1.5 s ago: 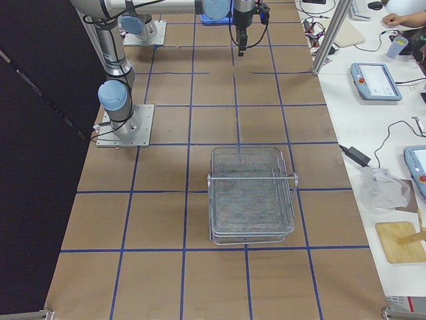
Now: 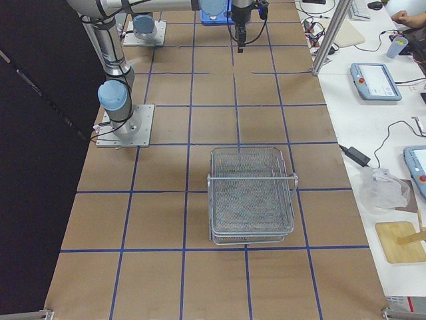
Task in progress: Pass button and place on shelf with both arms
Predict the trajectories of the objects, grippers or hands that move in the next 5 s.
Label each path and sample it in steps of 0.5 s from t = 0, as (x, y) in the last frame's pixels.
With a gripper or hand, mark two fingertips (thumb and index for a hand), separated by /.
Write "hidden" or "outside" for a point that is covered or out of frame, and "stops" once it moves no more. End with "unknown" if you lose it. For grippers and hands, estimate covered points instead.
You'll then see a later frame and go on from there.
robot's left gripper: outside outside/(238, 1) (235, 6)/(233, 12) (228, 12)/(227, 15) (228, 11)/(227, 13) (231, 9)/(229, 11) (238, 17)/(234, 19) (239, 23)/(235, 24) (241, 31)/(236, 32) (240, 35)/(234, 35) (238, 36)/(231, 36)
robot's right gripper: (238, 39)/(241, 53) (239, 39)/(242, 53) (239, 40)/(242, 53) (239, 40)/(242, 53) (239, 40)/(242, 53) (240, 40)/(245, 53) (244, 38)/(253, 53) (245, 41)/(260, 55) (236, 31)/(255, 42) (230, 38)/(251, 42) (229, 41)/(250, 43)

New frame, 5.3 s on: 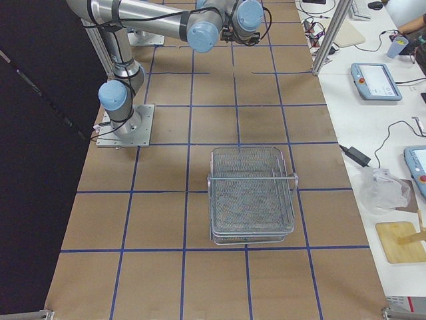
red push button: hidden hidden hidden hidden hidden hidden hidden hidden hidden (245, 99) (242, 124)
robot's left gripper: (236, 37)/(229, 38) (234, 37)/(227, 38) (233, 35)/(226, 36) (232, 33)/(225, 34) (232, 33)/(225, 33) (232, 33)/(225, 33) (233, 31)/(224, 32) (239, 20)/(220, 23) (244, 6)/(232, 10) (239, 0)/(233, 7) outside/(230, 5)
robot's right gripper: (227, 39)/(248, 41) (226, 34)/(246, 37) (219, 30)/(240, 33) (217, 29)/(238, 32) (217, 27)/(237, 30) (221, 28)/(233, 29) (223, 28)/(232, 29) (223, 28)/(232, 30) (232, 57)/(241, 59) (240, 106)/(250, 109) (236, 124)/(246, 128)

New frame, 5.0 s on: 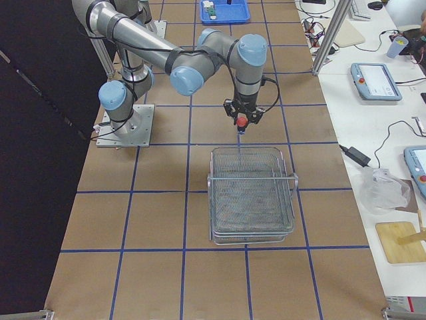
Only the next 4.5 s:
red push button: (242, 125) (243, 137) (244, 148) (244, 154) (244, 159) (244, 163) stops
human hand: outside outside (400, 24)/(400, 28) (398, 21)/(397, 26) (397, 18)/(394, 23) (396, 17)/(392, 21) outside outside outside outside
robot's right gripper: (236, 125)/(246, 128) (235, 138)/(245, 142) (239, 149)/(250, 152) (239, 161)/(250, 165) (235, 159)/(253, 167) (231, 135)/(251, 145) (224, 84)/(240, 96) (221, 52)/(231, 65) (230, 44)/(234, 58) (231, 45)/(233, 58)

